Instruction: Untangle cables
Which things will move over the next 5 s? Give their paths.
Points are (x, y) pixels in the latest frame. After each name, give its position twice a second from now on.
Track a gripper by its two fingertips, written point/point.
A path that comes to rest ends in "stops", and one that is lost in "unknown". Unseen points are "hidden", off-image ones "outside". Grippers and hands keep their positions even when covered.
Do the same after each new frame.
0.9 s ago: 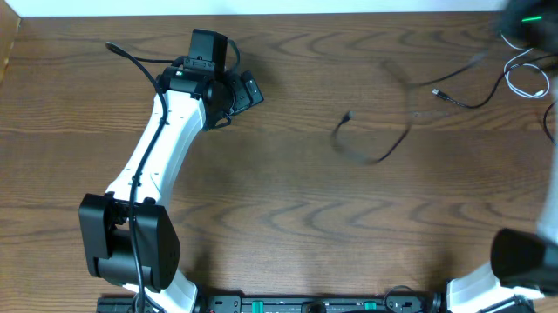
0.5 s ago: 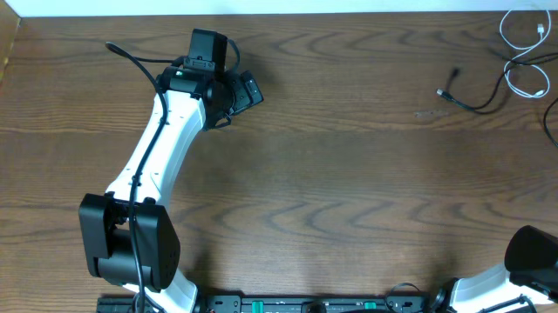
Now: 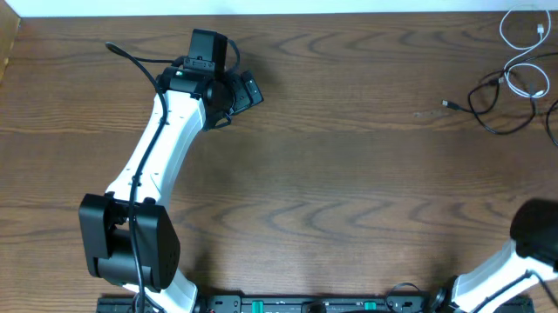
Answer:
black cable: (514, 104) (499, 111) stops
robot's right gripper: outside (504, 115)/(533, 130) (438, 79)/(479, 86) (399, 100)/(452, 85) (414, 113)/(472, 97) (435, 74)/(499, 59) (428, 141)/(485, 132) (414, 172)/(466, 166) (409, 180)/(458, 173) stops

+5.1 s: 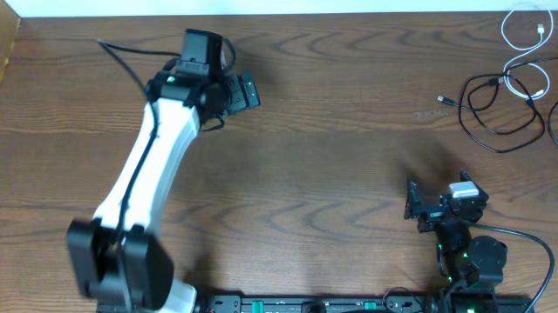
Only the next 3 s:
robot's left gripper: (215, 104)/(254, 92) (174, 107)/(220, 108) (159, 160)/(206, 162) (165, 174)/(210, 177) stops

